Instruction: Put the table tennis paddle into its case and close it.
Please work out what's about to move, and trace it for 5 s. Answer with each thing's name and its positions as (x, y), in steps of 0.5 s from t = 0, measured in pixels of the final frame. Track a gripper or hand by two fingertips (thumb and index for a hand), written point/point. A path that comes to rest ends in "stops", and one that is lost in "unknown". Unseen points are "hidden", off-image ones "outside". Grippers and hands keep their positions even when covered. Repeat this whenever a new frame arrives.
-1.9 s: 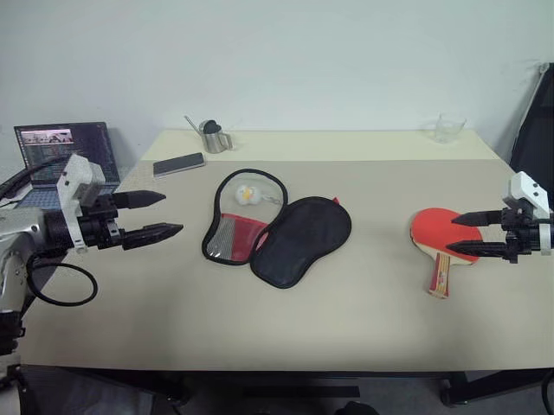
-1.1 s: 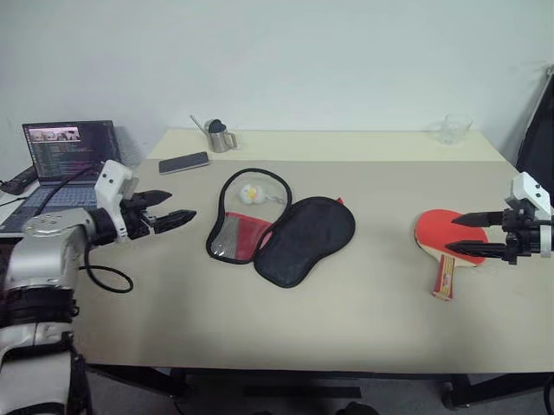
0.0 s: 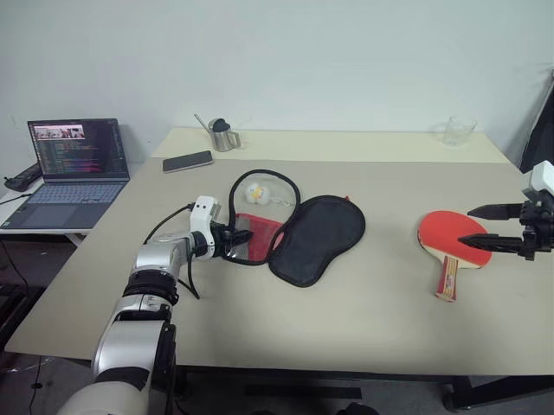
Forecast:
red and black paddle case: (291, 228) (297, 220) (303, 212) (312, 207) (314, 208) (317, 210) (329, 210) (333, 215) (320, 220) (316, 221) (313, 221)
white plush duck keychain: (258, 194) (261, 194) (264, 194) (267, 192) (268, 192) (270, 192) (275, 191) (276, 191) (275, 192) (273, 192) (270, 192)
left gripper: (246, 235)/(254, 233) (255, 231)/(261, 229) (264, 227)/(268, 224) (279, 224)/(282, 221) (281, 226)/(285, 223) (284, 227)/(289, 224) (297, 227)/(302, 225) (296, 231)/(302, 229) (280, 233)/(290, 233) (271, 228)/(287, 237) (266, 224)/(281, 240)
right gripper: (467, 214)/(457, 239) (465, 215)/(455, 241) (463, 217)/(453, 243) (462, 218)/(452, 244) (459, 218)/(449, 243) (456, 216)/(447, 241) (456, 216)/(447, 241) (455, 216)/(446, 241) (450, 217)/(440, 242) (445, 221)/(433, 248) (444, 225)/(429, 255)

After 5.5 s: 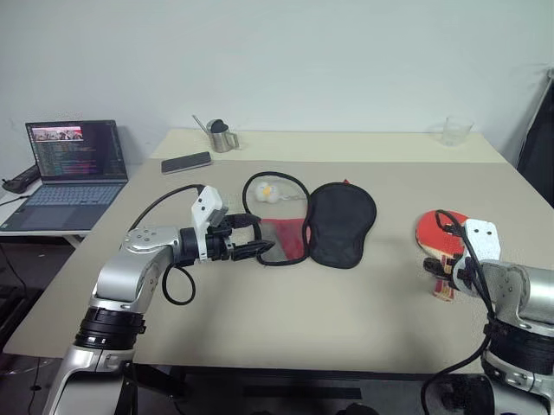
red and black paddle case: (310, 221) (302, 222) (295, 222) (292, 222) (287, 222) stops
red table tennis paddle: (451, 246) (441, 243) (428, 231) (417, 215) (352, 166) (328, 188) (316, 199) (318, 206) (319, 208) (319, 209) (320, 213)
white plush duck keychain: (267, 193) (260, 194) (252, 196) (249, 196) (245, 195) stops
left gripper: (261, 220)/(275, 244) (261, 214)/(277, 238) (259, 212)/(275, 235) (255, 210)/(272, 232) (240, 211)/(259, 233) (232, 219)/(251, 240) stops
right gripper: (443, 228)/(424, 263) (435, 228)/(418, 259) (421, 227)/(408, 247) (409, 227)/(402, 233) (354, 186)/(347, 190) (340, 214)/(332, 217) (328, 218)/(320, 221) (330, 223)/(322, 226) (331, 226)/(322, 229) (324, 227)/(313, 232) (321, 221)/(299, 228)

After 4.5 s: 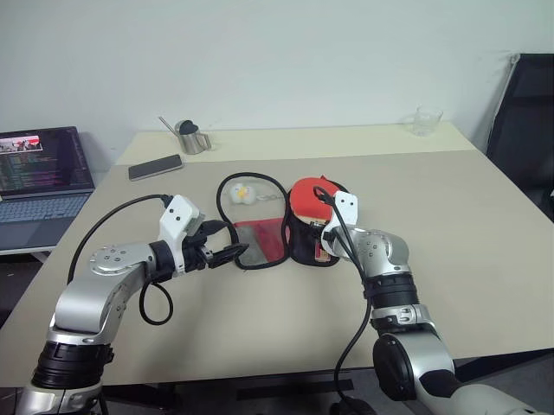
red and black paddle case: (286, 221) (286, 221) (287, 221) (289, 222) (297, 220) (304, 217) (314, 218) (324, 220) (330, 220) (325, 220) (324, 220)
red table tennis paddle: (319, 209) (320, 213) (319, 214) (320, 215) (328, 214) (331, 214) (330, 214) (330, 214) (330, 215) (324, 215) (323, 215)
white plush duck keychain: (243, 194) (244, 194) (245, 195) (248, 195) (255, 193) (258, 192) (258, 192) (257, 193) (258, 193) (252, 194) (251, 194)
left gripper: (229, 224)/(249, 246) (229, 221)/(249, 243) (217, 224)/(239, 241) (183, 217)/(213, 227) (203, 229)/(221, 232) (255, 221)/(261, 221) (271, 213)/(278, 214) (288, 204)/(295, 207) (269, 217)/(277, 223) (240, 225)/(254, 246) (216, 236)/(234, 262)
right gripper: (324, 227)/(313, 232) (321, 221)/(299, 228) (342, 209)/(319, 223) (345, 223)/(342, 253) (343, 195)/(332, 225) (348, 191)/(336, 220) (362, 198)/(346, 218) (375, 204)/(355, 216) (369, 219)/(364, 223) (353, 227)/(362, 241) (334, 231)/(348, 246)

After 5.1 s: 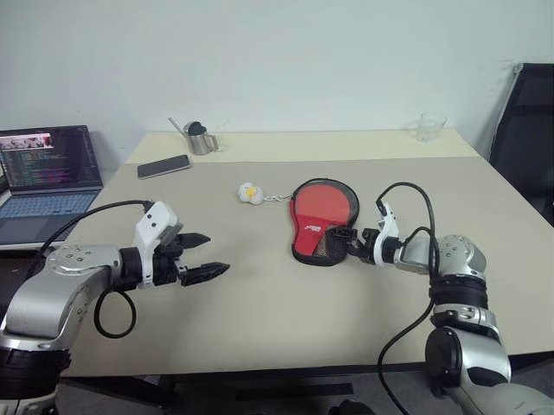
red and black paddle case: (324, 220) (318, 220) (317, 220) (320, 230) (318, 278) (315, 289) (318, 292) stops
red table tennis paddle: (323, 215) (316, 215) (315, 215) (319, 224) (316, 269) (313, 278) (316, 281) stops
white plush duck keychain: (251, 194) (246, 195) (245, 195) (249, 194) (272, 210) (272, 218) stops
left gripper: (211, 239)/(230, 265) (207, 239)/(228, 267) (204, 239)/(226, 266) (209, 233)/(229, 261) (222, 232)/(240, 260) (224, 232)/(241, 260) (227, 230)/(243, 259) (229, 229)/(245, 259) (229, 227)/(244, 256) (233, 193)/(256, 212) (261, 210)/(281, 221)
right gripper: (331, 232)/(345, 246) (309, 231)/(332, 245) (317, 237)/(322, 245) (325, 248)/(327, 254) (332, 303)/(334, 308) (332, 316)/(334, 321) (335, 320)/(338, 324) (338, 324)/(341, 328) (362, 310)/(368, 313) (332, 215)/(313, 240) (311, 248)/(291, 271)

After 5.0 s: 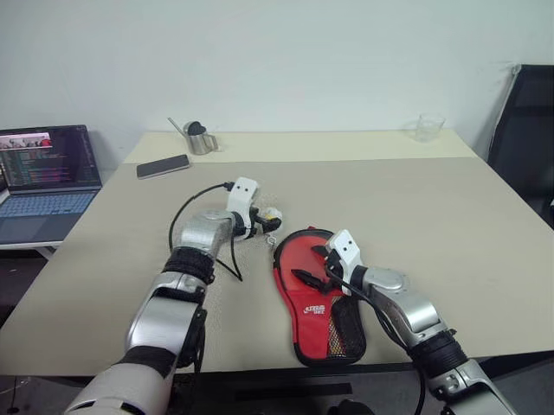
white plush duck keychain: (270, 221) (276, 220) (278, 216) (279, 213) (303, 199) (343, 214) (356, 220) (345, 221) (323, 220) (308, 214) (303, 212)
white handheld controller: hidden hidden hidden (46, 157) (108, 156) (146, 205) (151, 224) (109, 231) (52, 229) hidden hidden
left gripper: (261, 210)/(281, 221) (274, 217)/(289, 227) (278, 221)/(285, 227) (278, 224)/(283, 230) (297, 220)/(301, 224) (333, 225)/(338, 228) (348, 233)/(352, 237) (338, 229)/(342, 233) (316, 220)/(321, 224) (312, 217)/(322, 222) (313, 201)/(322, 227)
right gripper: (311, 248)/(291, 271) (308, 251)/(288, 273) (311, 259)/(291, 283) (316, 269)/(295, 294) (322, 282)/(299, 308) (324, 284)/(299, 308) (322, 284)/(297, 307) (318, 281)/(294, 303) (313, 276)/(291, 298) (322, 265)/(304, 290) (355, 232)/(342, 258)
human hand: outside outside outside (50, 166)/(36, 137) (113, 176)/(115, 134) (142, 233)/(164, 192) (143, 254)/(173, 214) (100, 259)/(139, 215) (42, 253)/(91, 202) outside outside

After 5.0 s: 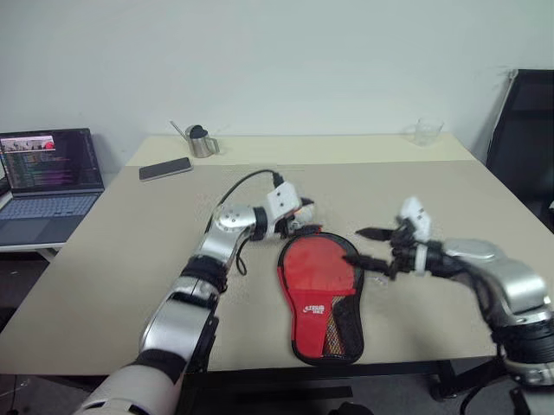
red and black paddle case: (322, 297) (321, 297) (322, 297) (319, 297) (314, 299) (314, 299) (316, 299) (323, 297) (328, 297) (332, 297) (334, 298)
red table tennis paddle: (320, 285) (319, 285) (320, 285) (318, 287) (313, 289) (312, 289) (314, 288) (321, 286) (327, 286) (331, 286) (334, 288)
white plush duck keychain: (303, 212) (302, 212) (302, 213) (299, 215) (293, 219) (294, 218) (302, 214) (324, 209) (347, 218) (373, 232) (388, 265)
white handheld controller: hidden hidden hidden (3, 209) (5, 227) (6, 220) (6, 211) (16, 237) hidden hidden hidden
left gripper: (313, 201)/(322, 227) (309, 248)/(343, 265) (308, 254)/(332, 273) (296, 260)/(319, 280) (288, 264)/(312, 283) (286, 265)/(310, 283) (288, 264)/(312, 282) (296, 261)/(320, 280) (302, 259)/(326, 278) (308, 256)/(332, 275) (312, 254)/(334, 276)
right gripper: (355, 232)/(342, 258) (350, 143)/(325, 150) (319, 182)/(293, 185) (296, 214)/(283, 220) (286, 226)/(280, 233) (287, 225)/(283, 230) (301, 220)/(297, 224) (338, 218)/(334, 223) (363, 228)/(359, 233) (387, 244)/(382, 248) (390, 276)/(385, 281)
human hand: outside outside outside (22, 240)/(27, 220) (24, 252)/(31, 236) (24, 247)/(31, 230) (24, 247)/(33, 224) (39, 284)/(56, 253) outside outside outside

